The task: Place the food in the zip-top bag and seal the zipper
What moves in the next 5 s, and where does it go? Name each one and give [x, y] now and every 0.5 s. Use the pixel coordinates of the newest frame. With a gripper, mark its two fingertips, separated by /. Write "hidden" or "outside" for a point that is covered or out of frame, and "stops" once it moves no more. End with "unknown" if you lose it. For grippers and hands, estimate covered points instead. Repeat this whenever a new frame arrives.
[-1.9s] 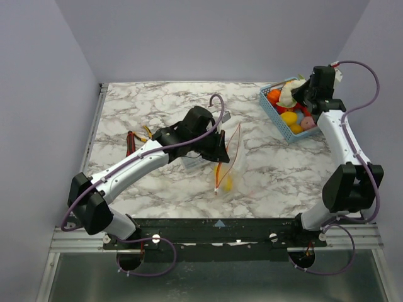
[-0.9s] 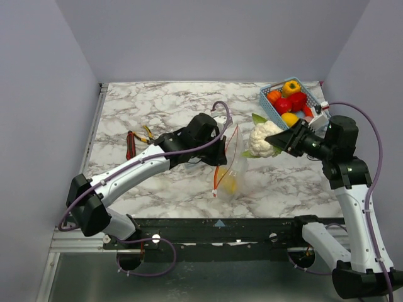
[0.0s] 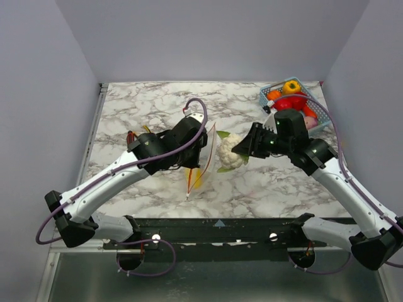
clear zip-top bag with orange zipper: [201, 162] [209, 172] [215, 177] [216, 175] [217, 172] [219, 169] [227, 167] [228, 169] [230, 173] [230, 176] [229, 179]
white cauliflower with green leaves: [232, 151] [244, 151] [249, 149] [246, 148] [242, 155] [238, 162] [239, 159] [240, 153] [238, 157] [234, 167] [231, 177]
yellow corn cob: [195, 177] [198, 178] [200, 178] [200, 177] [199, 176] [197, 174] [208, 172] [213, 182] [219, 190] [217, 192] [215, 194]
robot's left gripper: [199, 160]/[199, 160] [230, 170]/[230, 170] [236, 170]/[236, 170] [237, 168]/[237, 168] [233, 166]/[233, 166] [234, 157]/[234, 157] [236, 160]/[236, 160] [236, 167]/[236, 167] stops
robot's right gripper: [235, 150]/[239, 151] [257, 149]/[262, 150] [250, 149]/[255, 150] [249, 143]/[253, 144] [246, 151]/[250, 152] [239, 165]/[244, 166] [241, 158]/[246, 159] [237, 153]/[242, 155] [229, 154]/[244, 158] [240, 153]/[256, 156] [255, 158]/[266, 160]

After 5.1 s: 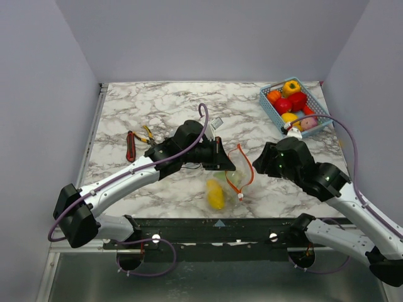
clear zip-top bag with orange zipper: [229, 179] [234, 171] [237, 165] [232, 171] [228, 173] [227, 174] stops
white cauliflower with green leaves: [230, 178] [237, 171] [240, 167] [231, 173] [227, 176] [225, 177] stops
yellow corn cob: [215, 194] [228, 189] [237, 187] [224, 195] [219, 196] [216, 197] stops
robot's left gripper: [236, 168]/[236, 168] [236, 168]/[236, 168] [227, 160]/[227, 160] [232, 159]/[232, 159] [227, 163]/[227, 163] stops
robot's right gripper: [254, 163]/[265, 164] [249, 167]/[250, 167] [247, 145]/[247, 145] [248, 149]/[248, 149] [248, 147]/[254, 148] [253, 122]/[271, 126] [282, 112]/[298, 119] [289, 119]/[302, 126] [290, 120]/[302, 126] [290, 124]/[303, 131] [289, 123]/[304, 130]

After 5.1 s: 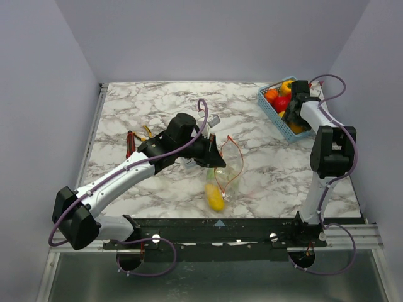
orange-yellow oval fruit: [296, 127] [296, 126] [297, 124] [302, 112] [266, 128] [237, 144] [240, 157] [237, 162] [233, 167] [233, 175] [233, 175]
robot's right gripper: [289, 123]/[304, 129] [291, 124]/[302, 128] [294, 120]/[305, 124] [300, 107]/[311, 112] [275, 119]/[286, 124] [232, 144]/[243, 144] [241, 154]/[254, 155] [235, 160]/[249, 159] [232, 159]/[252, 159] [233, 156]/[252, 156] [249, 129]/[270, 132]

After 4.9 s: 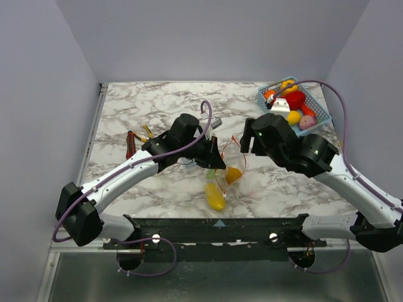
yellow lemon: [291, 118] [291, 118] [291, 118] [291, 118] [291, 118] [290, 118] [291, 118] [291, 115] [292, 112] [271, 117] [251, 142]
robot's right gripper: [243, 139]/[263, 140] [280, 111]/[298, 118] [284, 112]/[297, 122] [293, 98]/[306, 108] [293, 105]/[307, 116] [285, 113]/[298, 124] [284, 116]/[294, 125] [285, 114]/[295, 123] [289, 105]/[300, 114] [260, 117]/[272, 122] [226, 142]/[239, 141]

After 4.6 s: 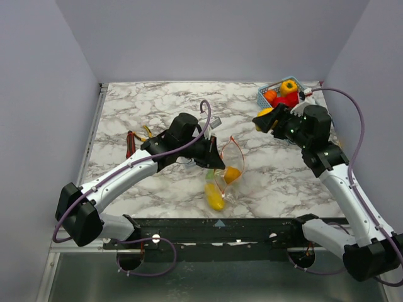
orange-yellow oval fruit: [232, 175] [232, 175] [232, 175] hidden hidden [233, 167] [231, 165] [229, 160] [229, 158] [229, 157] [226, 157]
yellow lemon: [265, 119] [246, 151] [233, 175] [231, 178] [231, 177] [231, 177] [229, 176] [223, 179] [221, 189] stops
robot's left gripper: [225, 166]/[225, 166] [222, 166]/[222, 166] [221, 164]/[221, 164] [222, 164]/[222, 164] [223, 164]/[223, 164] [223, 164]/[223, 164] [223, 164]/[223, 164] [218, 158]/[218, 158] stops
robot's right gripper: [255, 120]/[267, 123] [219, 160]/[234, 157] [226, 174]/[241, 170] [222, 183]/[237, 177] [221, 173]/[241, 168] [238, 173]/[252, 173] [241, 177]/[242, 178] [235, 158]/[235, 158] [231, 159]/[231, 159] [231, 160]/[231, 160] [221, 150]/[233, 150]

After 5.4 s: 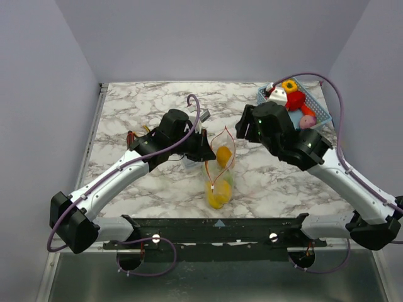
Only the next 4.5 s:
red bell pepper: [295, 99] [295, 99] hidden [295, 100] [295, 101] [295, 101] [296, 104] [306, 97] [264, 132] [258, 131]
robot's right gripper: [238, 124]/[253, 127] [268, 116]/[281, 121] [288, 101]/[299, 110] [291, 91]/[301, 106] [290, 96]/[298, 111] [292, 96]/[299, 112] [291, 99]/[296, 111] [302, 89]/[309, 101] [256, 128]/[267, 135] [248, 129]/[258, 133]

